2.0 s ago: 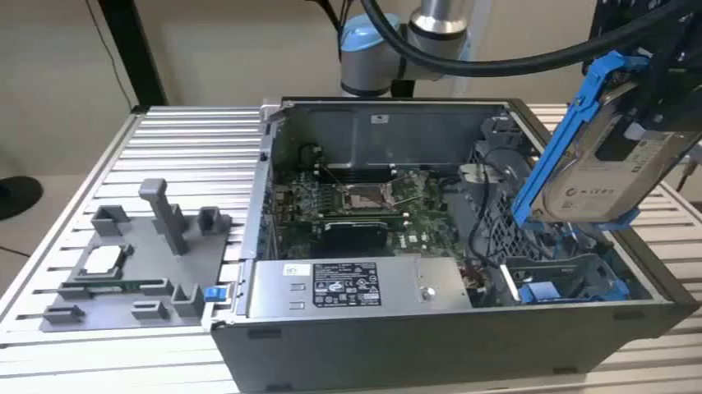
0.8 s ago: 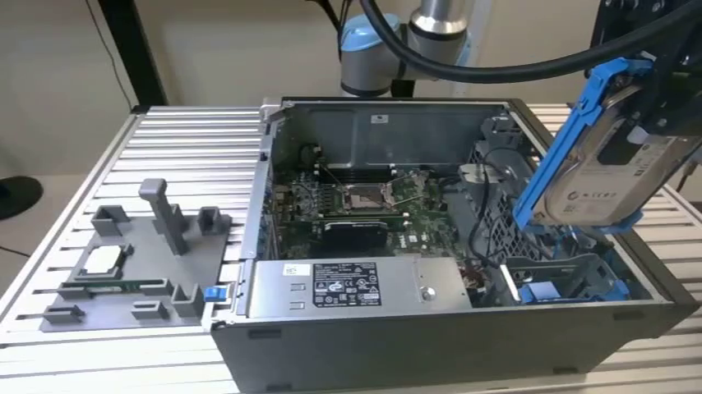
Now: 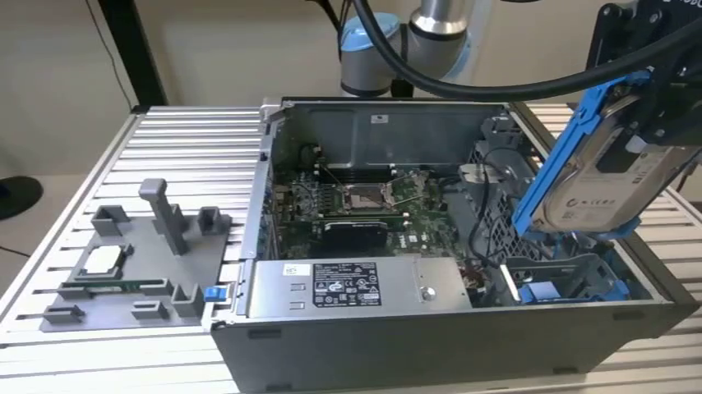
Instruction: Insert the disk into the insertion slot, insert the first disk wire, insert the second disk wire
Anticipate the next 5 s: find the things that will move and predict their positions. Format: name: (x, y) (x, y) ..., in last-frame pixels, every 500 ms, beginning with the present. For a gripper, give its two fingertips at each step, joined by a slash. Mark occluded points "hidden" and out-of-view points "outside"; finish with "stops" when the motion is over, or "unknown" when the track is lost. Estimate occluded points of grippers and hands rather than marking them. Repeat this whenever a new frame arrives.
hard disk in blue caddy: (611, 163) (609, 169) (608, 170) (608, 171) (607, 173) (606, 177) (604, 183) (608, 188) (612, 193) (615, 196) (615, 198)
gripper: (601, 156)/(601, 156) (599, 162)/(599, 162) (598, 163)/(598, 163) (598, 163)/(598, 163) (598, 164)/(598, 164) (594, 170)/(594, 170) (594, 175)/(594, 175) (597, 181)/(597, 181) (602, 185)/(602, 185) stops

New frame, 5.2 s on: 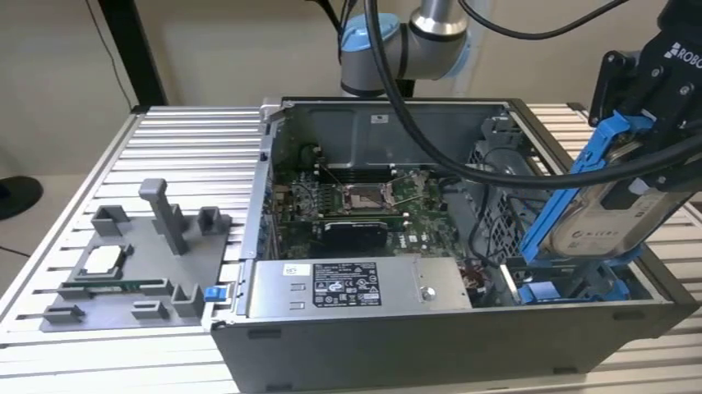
hard disk in blue caddy: (614, 199) (610, 206) (607, 212) (604, 216) (600, 219) (597, 221) (595, 223) (592, 225) stops
gripper: (605, 191)/(605, 191) (600, 198)/(600, 198) (598, 203)/(598, 203) (595, 208)/(595, 208) (591, 209)/(591, 209) (588, 210)/(588, 210) (583, 212)/(583, 212) (580, 216)/(580, 216) stops

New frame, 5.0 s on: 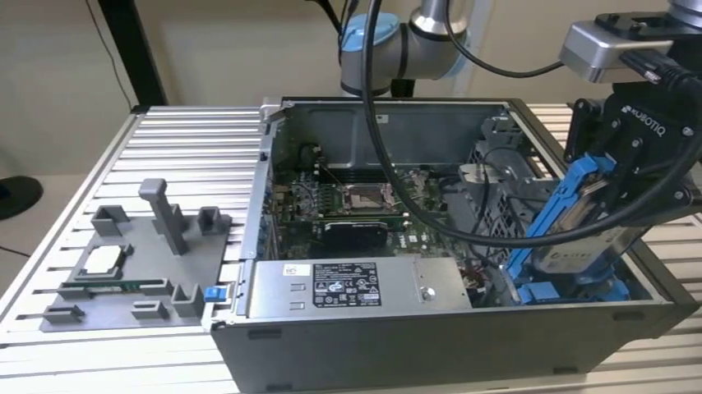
hard disk in blue caddy: (589, 228) (588, 230) (585, 233) (581, 237) (576, 241) (572, 246) (568, 250) (568, 250) (564, 253) (560, 258) (554, 269)
gripper: (579, 220)/(579, 220) (583, 219)/(583, 219) (580, 221)/(580, 221) (575, 226)/(575, 226) (570, 231)/(570, 231) (564, 235)/(564, 235) (559, 238)/(559, 238) (558, 239)/(558, 239) (553, 243)/(553, 243) stops

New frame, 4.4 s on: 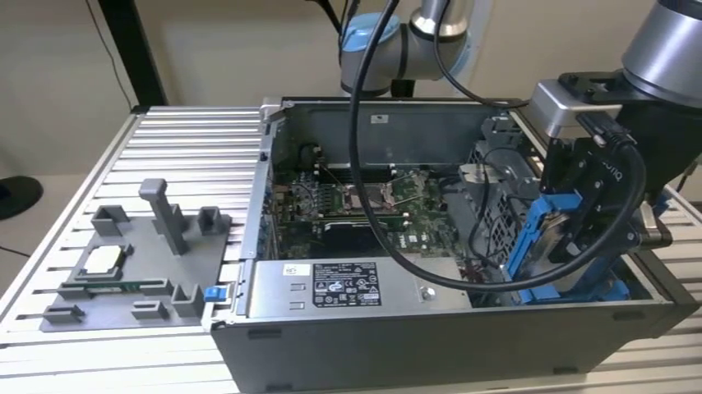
hard disk in blue caddy: (562, 256) (555, 267) (549, 277) (542, 288) stops
gripper: (553, 244)/(553, 244) (552, 246)/(552, 246) (552, 246)/(552, 246) (539, 207)/(581, 274) (540, 203)/(582, 270) (543, 196)/(586, 263) (546, 190)/(590, 258) stops

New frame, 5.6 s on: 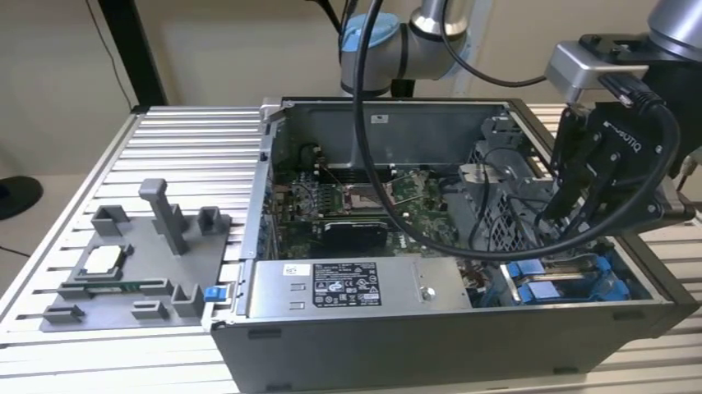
gripper: (548, 184)/(592, 251) (552, 176)/(599, 243) (560, 163)/(610, 229) (561, 161)/(611, 228) (561, 161)/(611, 228) (563, 161)/(613, 228) (565, 160)/(615, 226) (563, 161)/(614, 226) (560, 165)/(611, 230) stops

